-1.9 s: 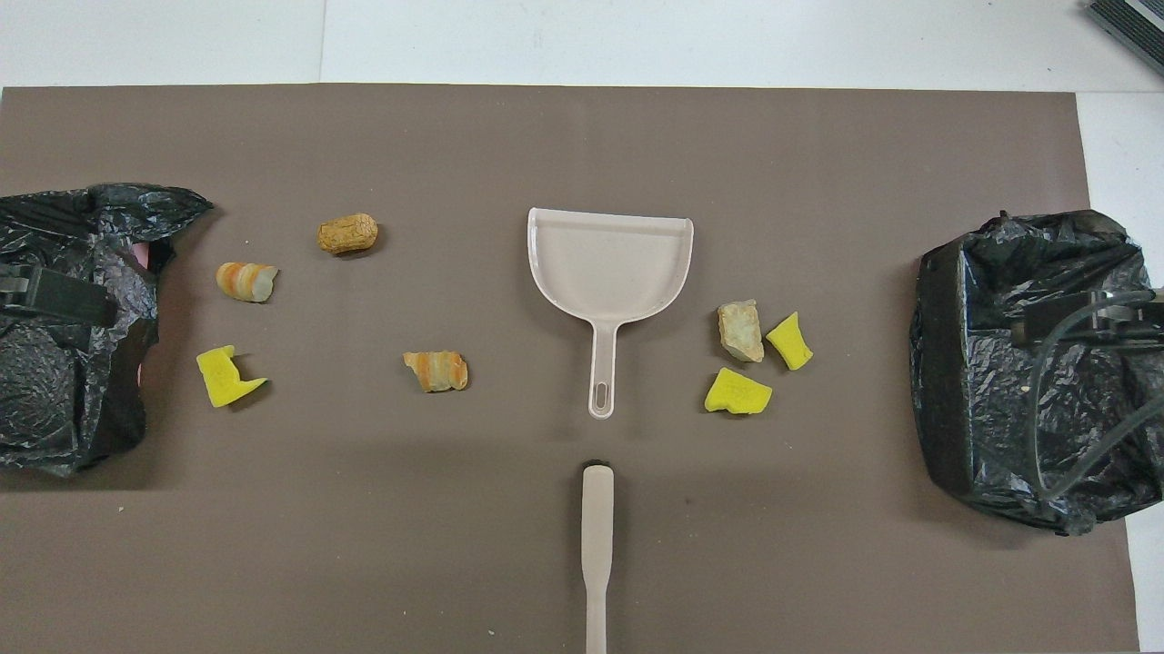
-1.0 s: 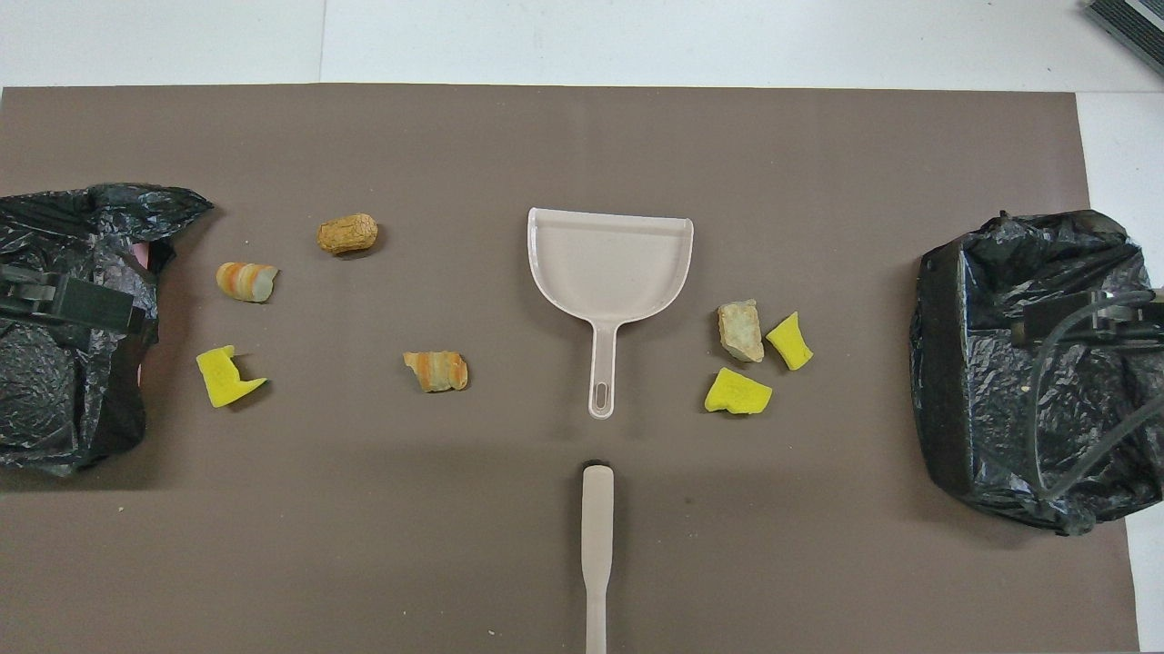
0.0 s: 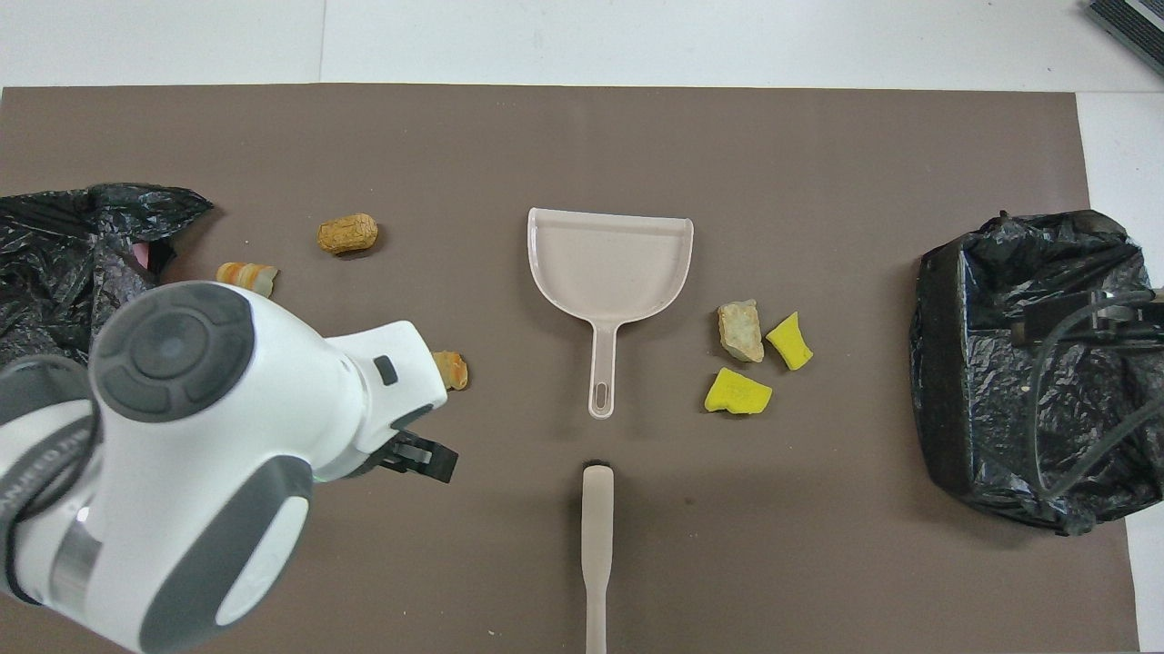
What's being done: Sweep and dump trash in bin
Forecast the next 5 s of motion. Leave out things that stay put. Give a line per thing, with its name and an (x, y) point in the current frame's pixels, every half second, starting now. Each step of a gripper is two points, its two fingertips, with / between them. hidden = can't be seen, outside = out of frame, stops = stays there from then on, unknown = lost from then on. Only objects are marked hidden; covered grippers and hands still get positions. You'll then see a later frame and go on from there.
beige hand brush: (597, 570) (597, 570) (597, 570) (597, 570) (597, 572) (561, 555) (478, 491) (338, 454) (215, 443) (206, 431) (259, 414)
notched yellow-green sponge piece: hidden (227, 378) (227, 378) (227, 378) (227, 378) (227, 378) (227, 378) (227, 378) (227, 378) (235, 374) (290, 356)
robot's left gripper: (427, 458)/(345, 432) (547, 540)/(466, 522) (603, 611)/(531, 593) (628, 629)/(560, 615) (601, 621)/(582, 618) (576, 609)/(556, 608) (505, 529)/(484, 535) (384, 473)/(365, 486) (260, 465)/(241, 479) (221, 468)/(200, 478) (269, 444)/(249, 450)
robot's right gripper: (1120, 341)/(1019, 334) (1120, 341)/(1019, 334) (1120, 341)/(1019, 334) (1153, 374)/(1047, 366) (1146, 369)/(1039, 363) (1139, 372)/(1033, 366) (1122, 354)/(1017, 349) (907, 296)/(818, 284) (713, 326)/(634, 315) (645, 348)/(575, 346) (631, 365)/(563, 365)

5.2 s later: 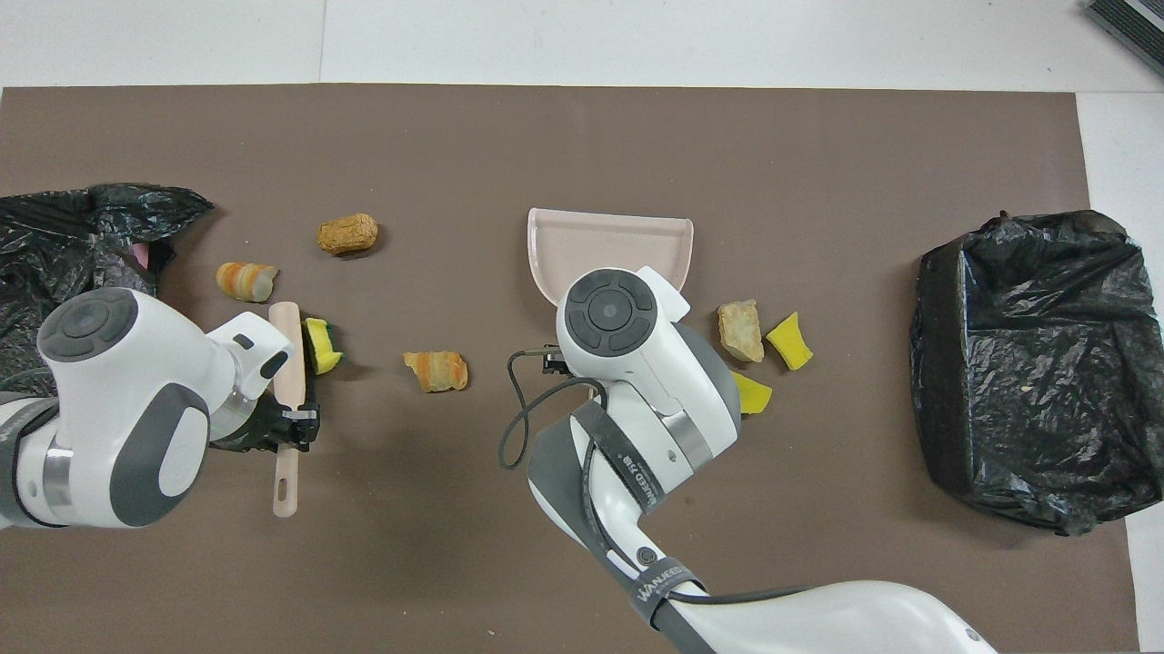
beige dustpan: (609, 283) (605, 282) (614, 290) (614, 314) (594, 345) (569, 379) (555, 382) (553, 380) (552, 371) (556, 372) (559, 380)
beige hand brush: (287, 407) (333, 387) (266, 329) (198, 312) (215, 300) (271, 277) (315, 299) (386, 345) (456, 393) (435, 424) (399, 452)
notched yellow-green sponge piece: (320, 347) (391, 344) (400, 347) (400, 347) (400, 347) (400, 347) (400, 347) (414, 402) (414, 432) (419, 429) (443, 422)
orange-striped bread roll piece: (247, 280) (247, 280) (247, 280) (247, 280) (272, 279) (314, 278) (355, 302) (418, 362) hidden hidden (454, 375)
brown oval bread piece: (347, 233) (347, 233) (347, 233) (347, 233) (347, 233) (347, 233) (377, 241) (452, 281) (526, 309) (569, 334) (566, 336)
orange croissant piece: (436, 371) (447, 372) (449, 372) (449, 372) (449, 372) (449, 372) (449, 372) (464, 403) (486, 423) (505, 428) (518, 438)
robot's left gripper: (300, 441)/(280, 444) (358, 433)/(339, 433) (280, 361)/(260, 363) (183, 349)/(163, 350) (239, 350)/(221, 349) (281, 319)/(264, 315) (315, 340)/(299, 333) (368, 380)/(352, 372) (472, 449)/(455, 442) (436, 450)/(416, 450) (378, 503)/(359, 509)
robot's right gripper: (637, 367)/(570, 367) (620, 368)/(597, 368) (689, 362)/(668, 374) (724, 336)/(717, 359) (692, 359)/(691, 383) (667, 373)/(666, 396) (651, 378)/(649, 401) (651, 377)/(649, 400) (657, 370)/(654, 393) (657, 368)/(656, 390) (662, 351)/(665, 374)

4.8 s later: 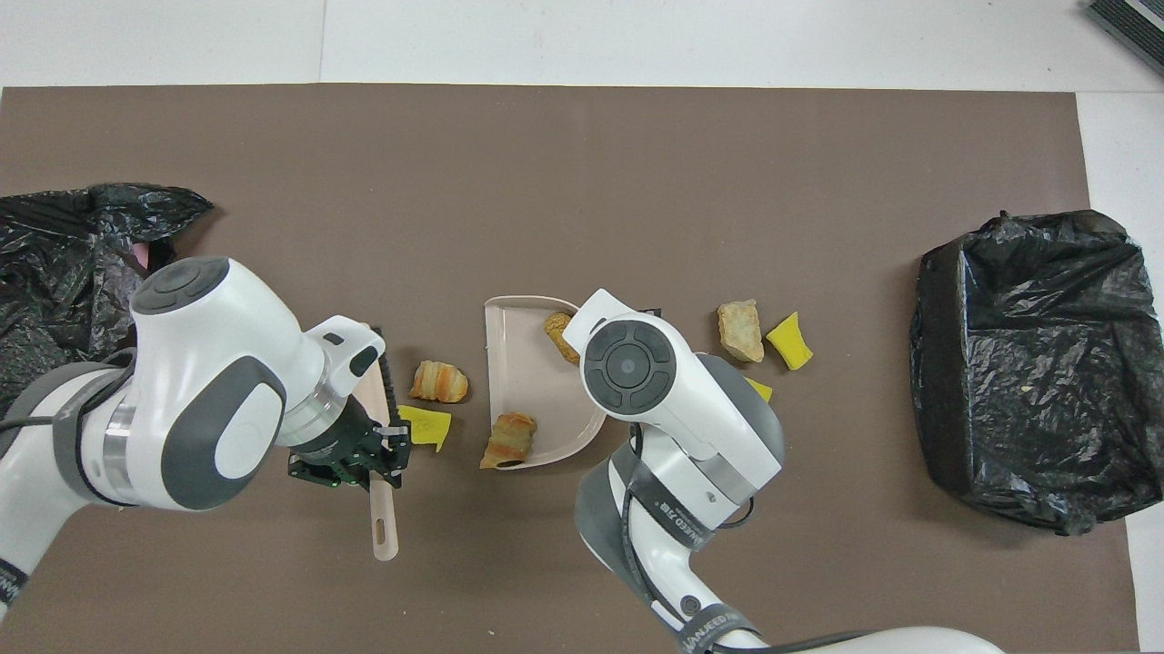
beige hand brush: (376, 449) (440, 457) (497, 464) (479, 450) (454, 473) (469, 496) (508, 538) (473, 494) (499, 486) (505, 505) (515, 535)
notched yellow-green sponge piece: (422, 427) (480, 415) (534, 403) (523, 395) (504, 387) (507, 376) (507, 376) (505, 373) (522, 379) (533, 384) (540, 395)
orange-striped bread roll piece: (438, 381) (482, 365) (522, 349) (529, 347) (530, 342) (535, 334) (535, 334) (535, 335) (535, 337) (539, 331) (542, 325)
orange croissant piece: (509, 440) (535, 434) (560, 427) (576, 404) (579, 398) (580, 389) stops
robot's left gripper: (393, 479)/(373, 485) (425, 510)/(407, 516) (527, 500)/(509, 504) (511, 488)/(493, 492) (480, 511)/(461, 517) (494, 534)/(474, 540) (529, 576)/(510, 581) (489, 530)/(471, 533) (521, 526)/(503, 525) (522, 532)/(503, 530) (529, 586)/(508, 583)

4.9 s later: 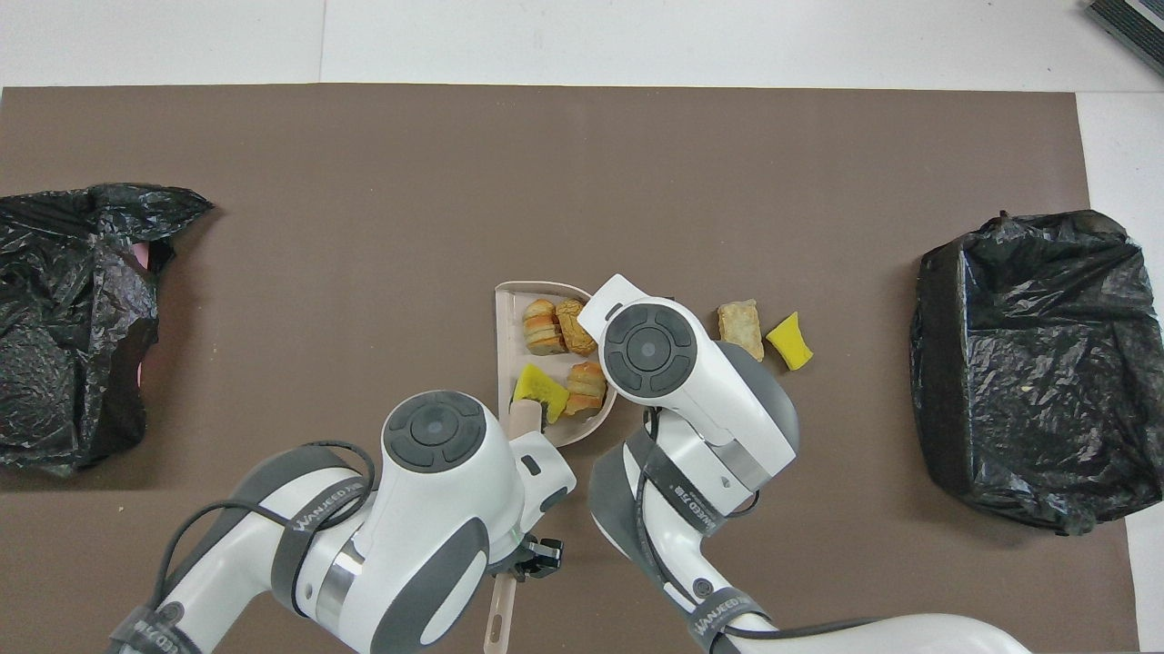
beige dustpan: (566, 363) (568, 362) (569, 362) (570, 361) (588, 349) (683, 326) (906, 321) (1124, 319) (1162, 373) (1159, 390) (1162, 381)
beige hand brush: (511, 527) (530, 563) (545, 595) (548, 610) (542, 590) (544, 583) (543, 577) stops
notched yellow-green sponge piece: (540, 391) (539, 413) (538, 431) (535, 430) (547, 418) (627, 392) (838, 376) (1044, 362) (1033, 409) (999, 420) (1000, 421)
orange-striped bread roll piece: (542, 325) (544, 323) (546, 322) (546, 321) (565, 309) (664, 284) (894, 279) (1118, 277) (1110, 328) (990, 354) (992, 356)
brown oval bread piece: (575, 327) (577, 325) (578, 323) (579, 323) (600, 312) (703, 293) (934, 294) (1159, 294) hidden (1055, 347) (1038, 351)
orange croissant piece: (584, 387) (584, 386) (584, 385) (585, 385) (602, 377) (695, 362) (917, 364) (1133, 367) (1148, 405) (1050, 402) (1052, 407)
robot's left gripper: (521, 569)/(500, 567) (552, 617)/(531, 614) (547, 647)/(527, 643) outside (563, 643)/(543, 646) (563, 639)/(544, 641) (562, 602)/(524, 611) (527, 515)/(458, 528) (403, 414)/(333, 423) (261, 362)/(180, 364) (212, 338)/(121, 335)
robot's right gripper: (667, 344)/(668, 367) (669, 343)/(670, 365) (669, 343)/(670, 365) (669, 343)/(670, 365) (683, 337)/(683, 360) (783, 321)/(778, 347) (1048, 314)/(1035, 341) outside outside outside outside

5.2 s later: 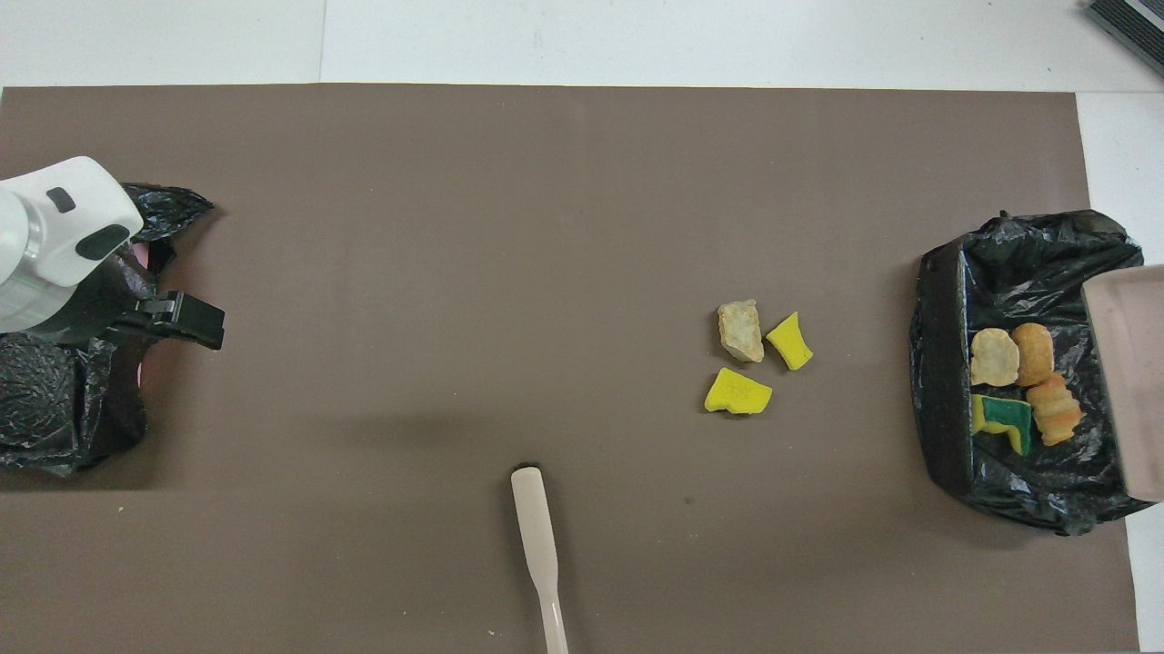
beige dustpan: (1162, 378) (966, 307) (794, 277) (782, 276) (782, 278) (787, 246) (782, 215) (637, 224) (543, 234) (529, 245) (522, 251)
robot's left gripper: (213, 336)/(123, 333) (187, 320)/(95, 320) (169, 307)/(77, 311) (172, 309)/(80, 314) (175, 311)/(83, 314) (175, 311)/(83, 315) stops
robot's right gripper: outside (1158, 356)/(1141, 386) (949, 367)/(926, 388) (949, 367)/(926, 388) (885, 376)/(861, 393) (902, 330)/(874, 345) (879, 321)/(851, 334) (656, 333)/(630, 334) (544, 342)/(521, 340) (537, 343)/(514, 342) (556, 337)/(516, 336)

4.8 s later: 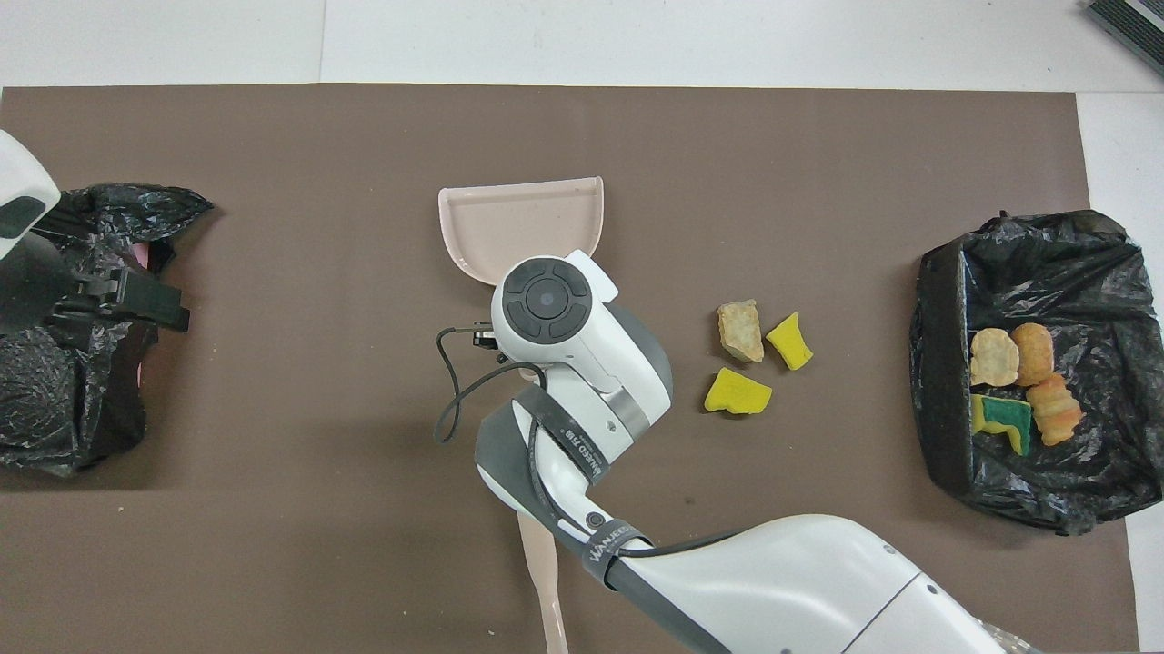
beige dustpan: (522, 251) (522, 251) (522, 251) (522, 251) (522, 251) (522, 251) (522, 251) (523, 251) (537, 252) (525, 249) (515, 274)
beige hand brush: (542, 570) (542, 570) (542, 570) (542, 570) (544, 570) (549, 568) (558, 565) (640, 532) (820, 461) (896, 395) (793, 387)
small yellow sponge wedge: (789, 342) (789, 342) (789, 342) (789, 342) (789, 342) (789, 342) (789, 342) (789, 342) (789, 342) (789, 342) (758, 340)
robot's left gripper: (179, 319)/(87, 322) (181, 319)/(90, 322) (278, 306)/(191, 300) (421, 281)/(345, 275) (520, 298)/(449, 295) (571, 326)/(505, 325) (562, 326)/(502, 325) (552, 330)/(514, 328) (546, 330)/(522, 329) (495, 327)/(472, 319) (433, 333)/(419, 314)
robot's right gripper: (545, 344)/(512, 343) (605, 357)/(531, 358) (605, 527)/(525, 540) (603, 632)/(529, 651) (594, 630)/(525, 649) (578, 634)/(549, 642) (582, 631)/(563, 636) (654, 610)/(633, 614) (843, 527)/(819, 529) (921, 446)/(899, 447) (802, 432)/(783, 433)

